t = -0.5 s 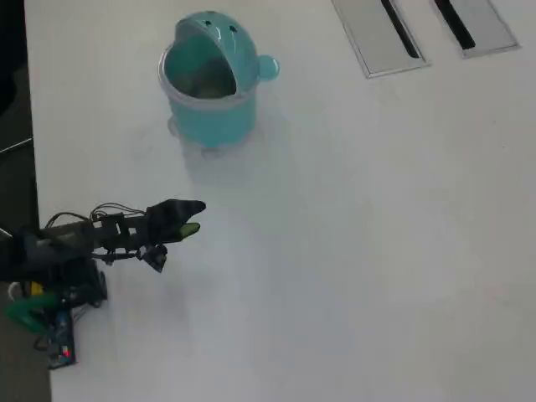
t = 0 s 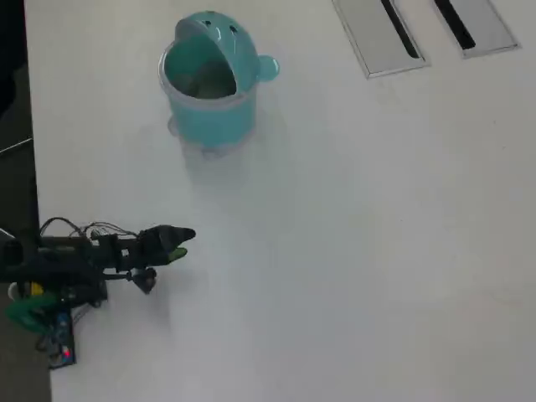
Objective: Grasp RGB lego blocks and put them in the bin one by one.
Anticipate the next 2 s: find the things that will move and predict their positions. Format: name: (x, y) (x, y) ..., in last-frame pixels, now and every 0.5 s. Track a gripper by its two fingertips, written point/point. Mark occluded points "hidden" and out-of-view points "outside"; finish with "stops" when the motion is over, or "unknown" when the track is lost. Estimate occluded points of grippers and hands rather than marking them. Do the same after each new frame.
gripper: (195, 237)/(189, 247) (183, 253)/(176, 262) stops

